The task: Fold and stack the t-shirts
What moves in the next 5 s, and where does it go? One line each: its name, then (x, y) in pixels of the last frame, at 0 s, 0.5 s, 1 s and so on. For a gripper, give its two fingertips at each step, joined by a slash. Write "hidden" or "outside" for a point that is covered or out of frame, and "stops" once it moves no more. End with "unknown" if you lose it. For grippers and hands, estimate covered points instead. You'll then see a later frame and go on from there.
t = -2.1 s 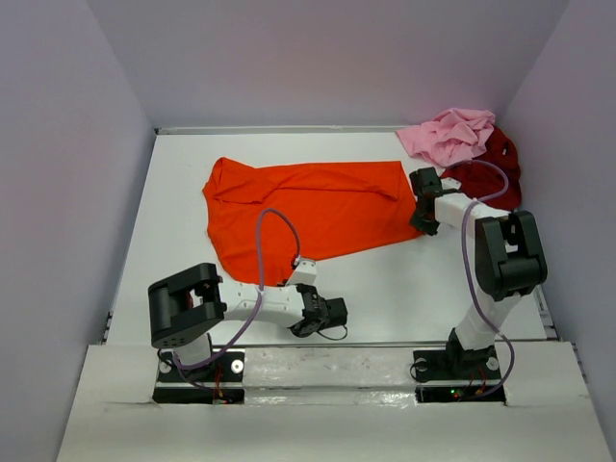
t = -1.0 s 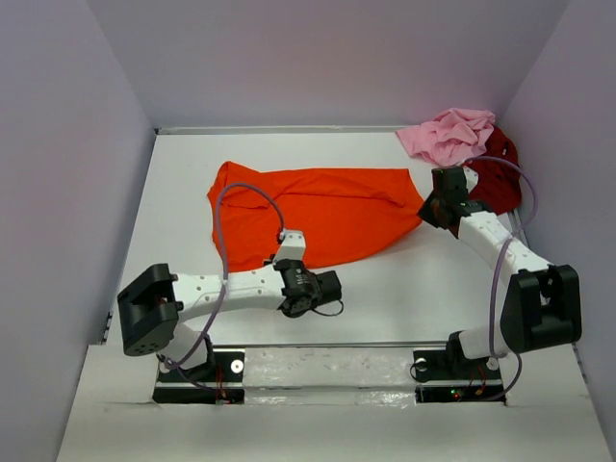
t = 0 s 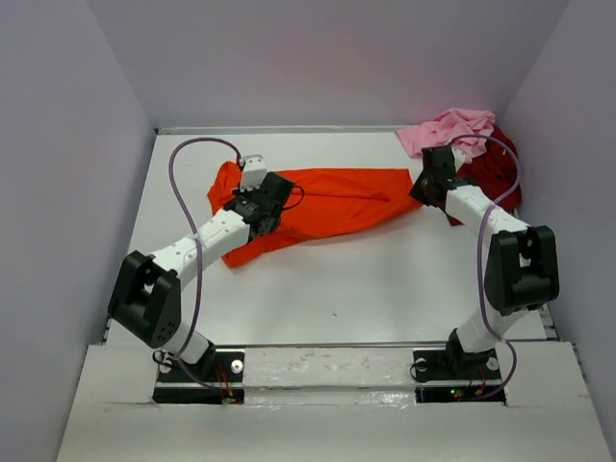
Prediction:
robot's left gripper: (244, 209)/(244, 209) (233, 191)/(233, 191) (235, 187)/(235, 187) (233, 191)/(233, 191) (223, 190)/(232, 188) (220, 176)/(239, 170) (250, 211)/(269, 207) (247, 233)/(265, 228) (239, 223)/(268, 212) (240, 223)/(269, 212) (245, 230)/(274, 221)
robot's right gripper: (418, 195)/(418, 195) (414, 194)/(414, 194) (409, 184)/(409, 184) (399, 173)/(410, 177) (394, 172)/(413, 179) (374, 163)/(394, 168) (335, 186)/(355, 186) (313, 187)/(332, 186) (299, 207)/(317, 203) (300, 216)/(318, 212) (298, 214)/(317, 210)

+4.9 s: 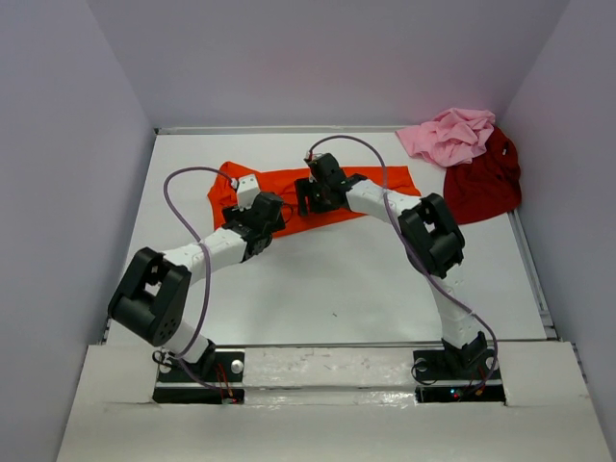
robot's right gripper: (298, 214)/(317, 210) (299, 213)/(318, 209) (297, 202)/(316, 197) (300, 206)/(319, 202) (302, 210)/(320, 206) (307, 216)/(326, 213) (308, 214)/(327, 211) (306, 205)/(326, 202) (313, 193)/(333, 190) (332, 186)/(352, 184) (345, 170)/(367, 167)

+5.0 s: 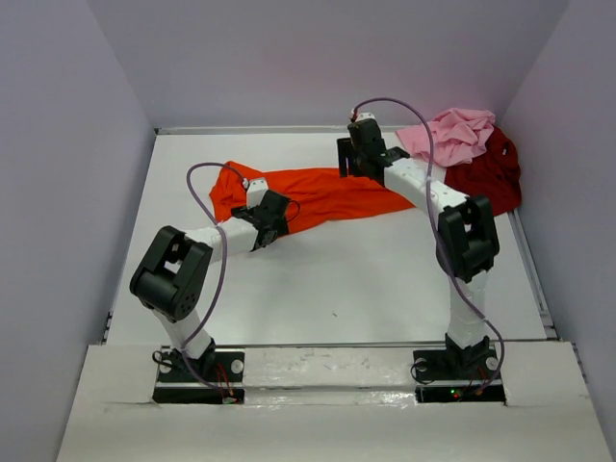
orange t-shirt: (301, 199) (301, 199) (301, 199) (301, 199) (301, 199) (301, 199) (301, 199) (301, 199) (299, 200) (289, 205) (278, 215)
robot's left gripper: (246, 233)/(274, 227) (247, 233)/(275, 227) (247, 233)/(275, 228) (247, 234)/(275, 228) (247, 233)/(275, 228) (240, 232)/(269, 225) (244, 224)/(273, 216) (237, 206)/(264, 196) (237, 209)/(263, 199) (239, 192)/(265, 184) (237, 198)/(263, 191)
robot's right gripper: (345, 170)/(367, 167) (376, 189)/(397, 192) (377, 190)/(397, 194) (375, 179)/(395, 183) (376, 175)/(396, 178) (374, 175)/(394, 178) (372, 169)/(393, 173) (371, 177)/(391, 181) (374, 187)/(393, 192) (372, 196)/(390, 202) (340, 245)/(360, 248)

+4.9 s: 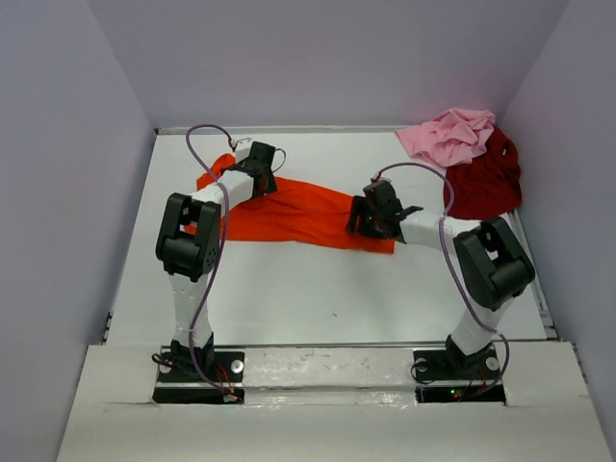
orange t-shirt: (280, 209) (280, 230) (286, 237) (287, 238) (287, 237) (288, 235) (289, 235) (288, 234) (289, 233) (296, 227) (296, 225)
robot's left gripper: (237, 198)/(263, 190) (235, 197)/(262, 190) (229, 174)/(259, 163) (233, 212)/(260, 204) (225, 196)/(250, 186) (216, 185)/(241, 173) (211, 198)/(236, 186) (214, 211)/(238, 202) (228, 187)/(252, 180) (246, 172)/(270, 168) (277, 166)/(302, 165)
robot's right gripper: (346, 230)/(366, 234) (352, 287)/(372, 288) (326, 239)/(349, 237) (324, 230)/(348, 227) (335, 234)/(359, 230) stops

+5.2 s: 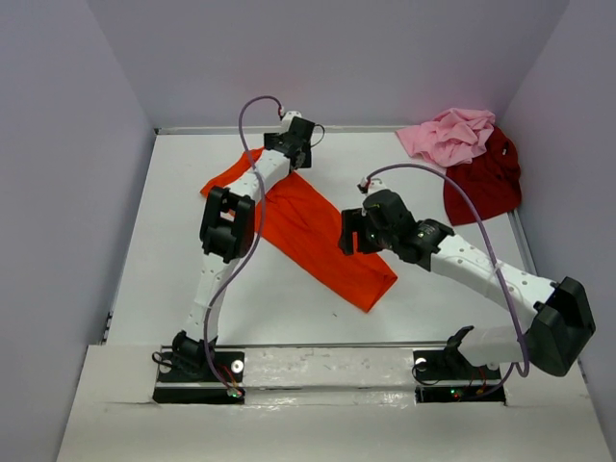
orange t-shirt: (296, 225) (296, 222) (296, 222) (295, 222) (289, 219) (275, 221) (278, 231) stops
robot's left gripper: (271, 163)/(297, 162) (245, 118)/(277, 109) (248, 160)/(279, 154) (248, 160)/(280, 153) (240, 154)/(273, 146) (229, 133)/(263, 123) (229, 156)/(262, 147) (185, 179)/(220, 164) (195, 199)/(228, 186) stops
robot's right gripper: (339, 244)/(362, 240) (363, 288)/(386, 287) (356, 280)/(378, 279) (347, 284)/(369, 283) (315, 292)/(334, 288) (288, 313)/(306, 304) (279, 289)/(300, 276) (257, 188)/(278, 182) (271, 181)/(289, 176) (254, 178)/(262, 173) (264, 190)/(269, 191)

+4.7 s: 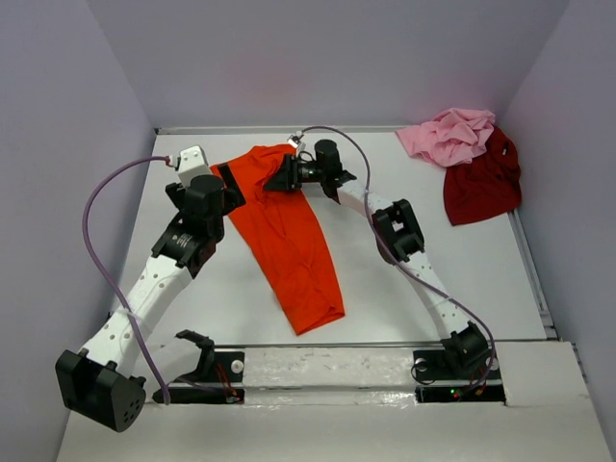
orange t-shirt: (278, 231) (279, 230) (295, 221) (313, 208) (321, 202) stops
robot's left gripper: (198, 197)/(231, 185) (197, 196)/(230, 184) (197, 196)/(230, 184) (199, 196)/(232, 184) (200, 195)/(233, 184) (230, 198)/(260, 189) (269, 255)/(296, 248) (272, 272)/(297, 265) (271, 282)/(296, 274) (280, 288)/(302, 282) (286, 291)/(304, 287)
robot's right gripper: (263, 191)/(268, 191) (267, 187)/(275, 188) (280, 179)/(295, 178) (321, 163)/(338, 165) (318, 165)/(334, 166) (331, 172)/(348, 169) (345, 270)/(363, 267) (340, 296)/(359, 294) (331, 292)/(349, 291) (321, 286)/(339, 285) (324, 290)/(337, 289)

